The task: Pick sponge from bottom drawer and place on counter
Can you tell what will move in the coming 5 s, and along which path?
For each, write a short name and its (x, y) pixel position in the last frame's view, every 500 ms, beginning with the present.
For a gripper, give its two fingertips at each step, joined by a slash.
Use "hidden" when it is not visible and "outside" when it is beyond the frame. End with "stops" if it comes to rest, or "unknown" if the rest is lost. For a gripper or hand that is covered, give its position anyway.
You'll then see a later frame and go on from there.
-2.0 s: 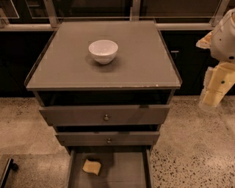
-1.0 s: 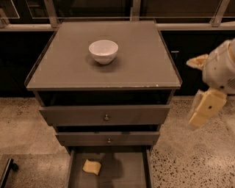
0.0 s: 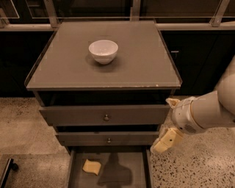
robot gripper: (166, 100)/(153, 151) (155, 108)/(141, 156) (144, 116)/(128, 162) (135, 120)/(119, 164) (131, 124)/(114, 168) (129, 128)/(111, 172) (128, 131)/(110, 174) (126, 136)/(106, 178) (123, 141)/(103, 181) (121, 144)/(101, 180) (116, 148)/(97, 180)

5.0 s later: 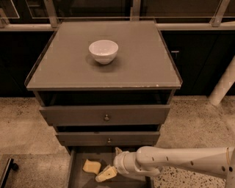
robot gripper: (116, 148)/(97, 180) (114, 148)/(95, 180) (108, 149)/(91, 182) (108, 149)/(91, 181) (107, 148)/(90, 177) (107, 149)/(89, 178) (107, 151)/(89, 180) (107, 151)/(89, 180) (107, 152)/(89, 180) (106, 152)/(88, 179) (106, 153)/(89, 180)

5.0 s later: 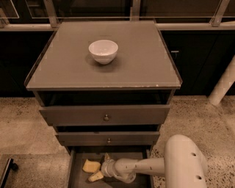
yellow sponge: (92, 167) (92, 167) (92, 167) (92, 167) (92, 167) (92, 167) (92, 166) (93, 165) (95, 164) (100, 168) (103, 170)
robot gripper: (106, 153)/(89, 180) (105, 156)/(87, 181) (102, 156)/(84, 181) (102, 158)/(84, 180) (101, 158)/(87, 177) (101, 159)/(89, 174) (101, 159)/(89, 172) (101, 159)/(91, 171) (102, 159)/(94, 170) (106, 162)/(99, 174) (109, 164)/(103, 177)

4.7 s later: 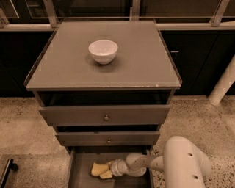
yellow sponge: (100, 170) (104, 171) (107, 167) (110, 162) (110, 158) (113, 155) (117, 153) (119, 149) (120, 147) (121, 144) (125, 137)
robot gripper: (107, 163)/(100, 176) (111, 165)/(104, 177) (114, 161)/(108, 174) (117, 156)/(110, 169) (117, 151)/(110, 165) (120, 148)/(113, 163) (124, 145)/(117, 161) (126, 140)/(119, 158) (126, 138)/(120, 156) (127, 135)/(122, 153) (130, 126)/(127, 146)

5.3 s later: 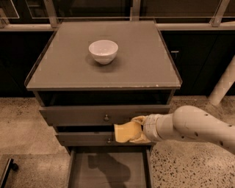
yellow sponge: (128, 132) (126, 122) (124, 111) (125, 108) (130, 99) (141, 88) (149, 77) (151, 70) (152, 63) (152, 58) (148, 57)
robot gripper: (132, 120)/(130, 141) (131, 109)/(130, 131) (128, 97)/(129, 120) (129, 94)/(130, 117) (133, 84)/(135, 109) (144, 73)/(147, 97) (152, 64)/(155, 87) (154, 57)/(156, 79) (156, 50)/(157, 72) (156, 45)/(156, 67) (152, 45)/(152, 66)

